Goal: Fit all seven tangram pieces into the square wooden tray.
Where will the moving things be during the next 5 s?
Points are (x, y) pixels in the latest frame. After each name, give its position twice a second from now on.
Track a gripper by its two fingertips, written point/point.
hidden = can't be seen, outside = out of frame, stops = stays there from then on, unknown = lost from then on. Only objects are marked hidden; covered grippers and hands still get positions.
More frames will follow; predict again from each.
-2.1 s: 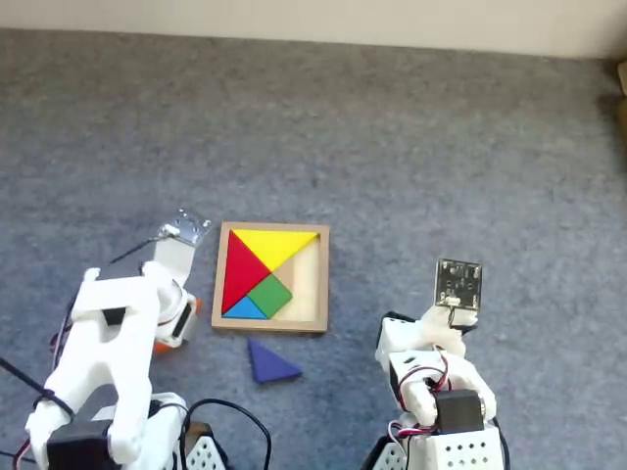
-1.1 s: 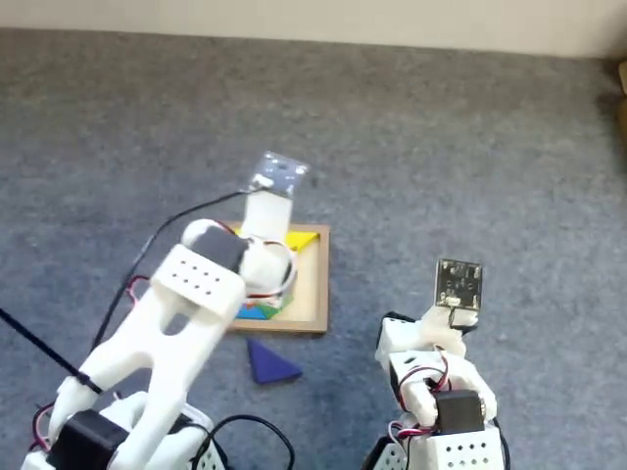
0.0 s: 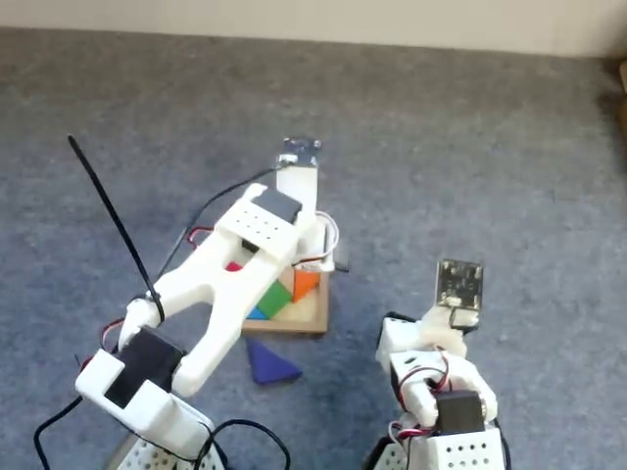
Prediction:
purple triangle piece: (269, 364) (269, 364) (269, 364) (269, 364) (269, 364) (269, 364) (269, 364) (269, 364) (271, 360) (273, 354) (276, 348)
left gripper: (295, 266)/(335, 269) (288, 278)/(327, 293) (263, 329)/(290, 361) (249, 342)/(265, 381) (241, 353)/(244, 396) (251, 354)/(246, 398) (261, 353)/(253, 395) (268, 350)/(258, 391) (270, 346)/(262, 383) (270, 342)/(267, 373) (269, 337)/(271, 366)

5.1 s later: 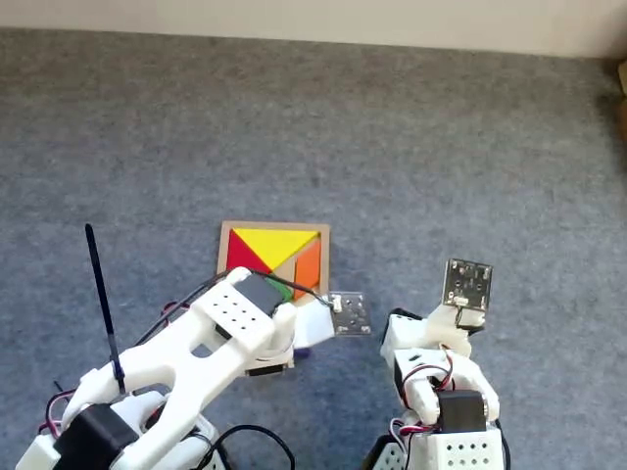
purple triangle piece: (276, 347) hidden hidden hidden hidden (301, 306) (301, 306) (301, 306) (301, 306) (302, 305) (304, 302)
left gripper: (268, 336)/(272, 365) (269, 317)/(280, 345) (265, 293)/(280, 315) (275, 298)/(294, 326) (282, 302)/(305, 333) (279, 298)/(302, 329) (280, 293)/(305, 322) (277, 272)/(306, 294) (274, 277)/(302, 300) (276, 282)/(302, 305) (275, 272)/(304, 290)

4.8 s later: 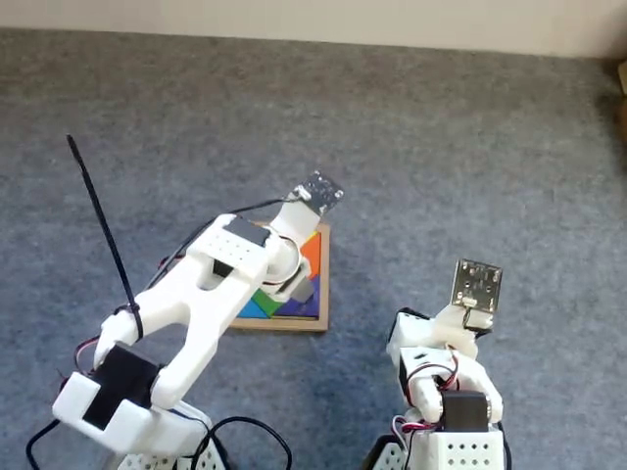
left gripper: (280, 276)/(308, 297) (268, 266)/(298, 281) (242, 252)/(275, 263) (171, 249)/(213, 252) (143, 270)/(176, 275) (137, 289)/(165, 294) (144, 306)/(171, 311) (152, 317)/(176, 322) (159, 323)/(179, 328) (165, 333)/(181, 336) (165, 333)/(181, 336)
right gripper: (442, 337)/(431, 326) (442, 337)/(431, 326) (442, 337)/(431, 326) (442, 337)/(431, 326) (442, 337)/(431, 326) (442, 337)/(431, 326) (442, 337)/(431, 326) (439, 339)/(428, 330) (435, 343)/(423, 335) stops

